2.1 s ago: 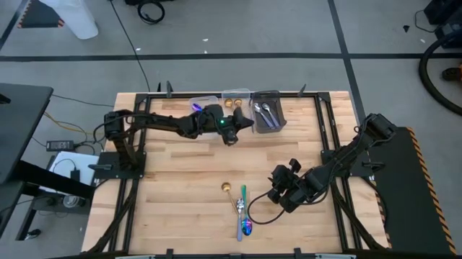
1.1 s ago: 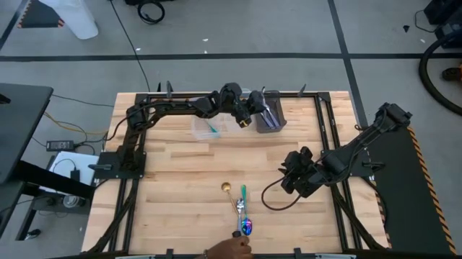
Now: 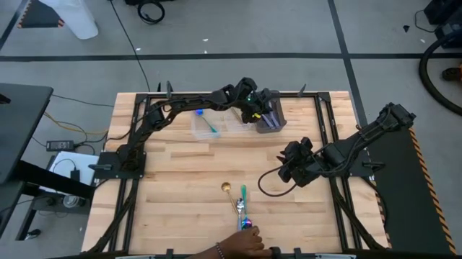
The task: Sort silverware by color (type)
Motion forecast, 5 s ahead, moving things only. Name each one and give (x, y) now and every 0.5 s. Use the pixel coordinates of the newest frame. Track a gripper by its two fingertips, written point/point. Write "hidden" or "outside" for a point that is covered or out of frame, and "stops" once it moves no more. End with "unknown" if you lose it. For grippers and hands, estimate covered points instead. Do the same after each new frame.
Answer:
robot's left gripper: (271, 110)/(270, 112) (267, 114)/(266, 116) (267, 114)/(265, 116) (268, 112)/(264, 115) (269, 105)/(265, 109) (266, 115)/(262, 119) (257, 129)/(253, 133) (251, 148)/(246, 153) (243, 165)/(239, 169) (237, 183)/(233, 187) (231, 198)/(228, 201)
robot's right gripper: (278, 157)/(281, 153) (277, 157)/(280, 153) (276, 157)/(279, 153) (276, 157)/(279, 153) (276, 157)/(279, 153) (277, 157)/(280, 153) (278, 163)/(281, 158) (281, 168)/(283, 164) (284, 173)/(287, 169) stops

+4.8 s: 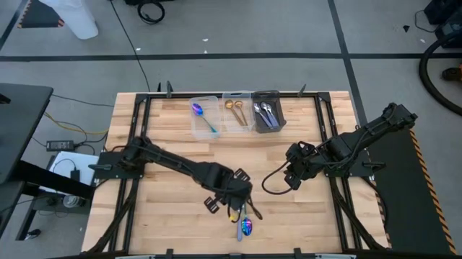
robot's left gripper: (235, 193)/(231, 197) (225, 203)/(223, 204) (228, 208)/(227, 209) (233, 200)/(231, 202) (245, 210)/(240, 213) (249, 214)/(243, 215) (251, 210)/(246, 212) (249, 211)/(244, 212) (250, 211)/(245, 212) (247, 211)/(246, 211) (250, 206)/(249, 206)
robot's right gripper: (285, 173)/(287, 169) (283, 171)/(286, 167) (282, 170)/(284, 166) (281, 168)/(283, 164) stops

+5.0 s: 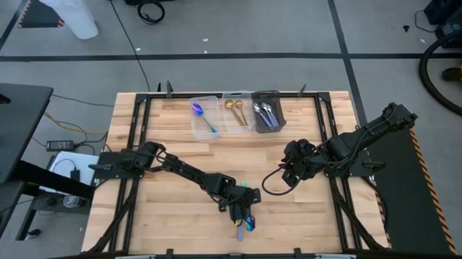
iridescent spoon: (248, 209) (250, 204) (254, 192) (256, 178) (256, 169) (254, 169) (253, 168) (253, 164) (255, 164) (250, 156) (240, 135)
robot's left gripper: (250, 206)/(249, 206) (253, 202)/(253, 202) (254, 191)/(254, 192) (255, 175)/(255, 175) (257, 164)/(257, 164) (256, 164)/(256, 164) (255, 165)/(255, 165) (256, 162)/(256, 165) (247, 156)/(247, 165) (226, 173)/(225, 180) (207, 172)/(206, 179)
robot's right gripper: (280, 165)/(282, 161) (280, 166)/(282, 161) (276, 167)/(278, 161) (265, 166)/(266, 160) (261, 164)/(263, 156) (251, 163)/(254, 154) (248, 165)/(249, 160) (249, 161)/(249, 161) (249, 162)/(249, 162) (246, 158)/(246, 157) (237, 138)/(237, 138)

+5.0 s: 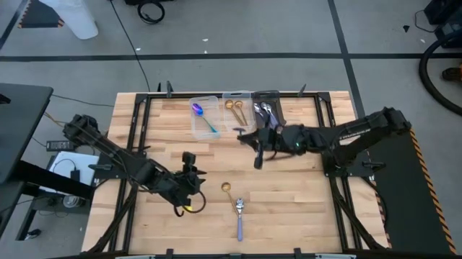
iridescent spoon: (240, 135) (239, 117) (232, 109) (221, 103) (211, 98) (211, 97) (212, 97) (212, 100) (210, 101) (205, 109) (205, 111)
robot's left gripper: (207, 172)/(206, 179) (203, 162)/(203, 168) (205, 160)/(205, 165) (201, 158)/(201, 164) (199, 158)/(200, 164) (199, 157)/(200, 162) (195, 136)/(197, 141) stops
robot's right gripper: (237, 138)/(237, 138) (235, 120)/(235, 120) (229, 111)/(229, 111) (215, 105)/(215, 105) (206, 98)/(206, 98) (208, 94)/(208, 94) (212, 104)/(212, 103) (215, 109)/(215, 109) (209, 109)/(210, 108) (205, 115)/(205, 115) (207, 119)/(207, 119)

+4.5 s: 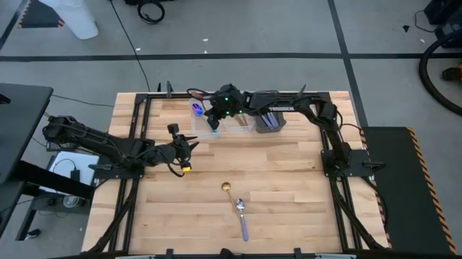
robot's left gripper: (197, 137)/(199, 142) (197, 136)/(199, 141) (197, 136)/(199, 141) (196, 136)/(198, 141) (195, 137)/(197, 142) (195, 137)/(197, 142) (196, 141)/(198, 146) (197, 154)/(197, 160) (197, 157)/(197, 163) (199, 166)/(199, 172) (205, 177)/(204, 183)
robot's right gripper: (205, 115)/(205, 115) (207, 119)/(207, 119) (208, 119)/(208, 119) (210, 121)/(211, 119) (209, 121)/(210, 119) (209, 112)/(210, 110) (215, 111)/(217, 108) (220, 138)/(222, 135) (222, 160)/(223, 157) (229, 174)/(230, 171) (237, 186)/(238, 183)

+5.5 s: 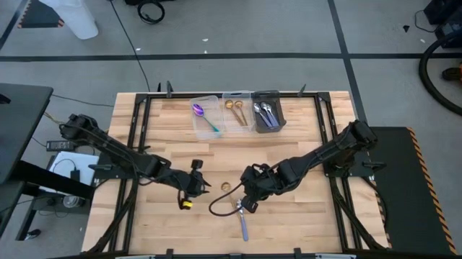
gold spoon: (230, 196) (230, 196) (230, 196) (230, 196) (230, 196) (230, 196) (230, 196) (230, 197) (229, 199) (226, 192) (226, 177)
robot's left gripper: (211, 186)/(209, 192) (220, 193)/(218, 198) (225, 191)/(223, 196) (228, 195)/(225, 200) (233, 195)/(229, 201) (234, 197)/(229, 202) (235, 196)/(230, 201) (231, 198)/(228, 201) (224, 198)/(223, 199) (221, 187)/(221, 188) (225, 177)/(224, 177)
robot's right gripper: (245, 193)/(247, 190) (254, 199)/(256, 196) (261, 205)/(263, 202) (261, 205)/(263, 202) (261, 205)/(263, 202) (260, 203)/(262, 200) stops

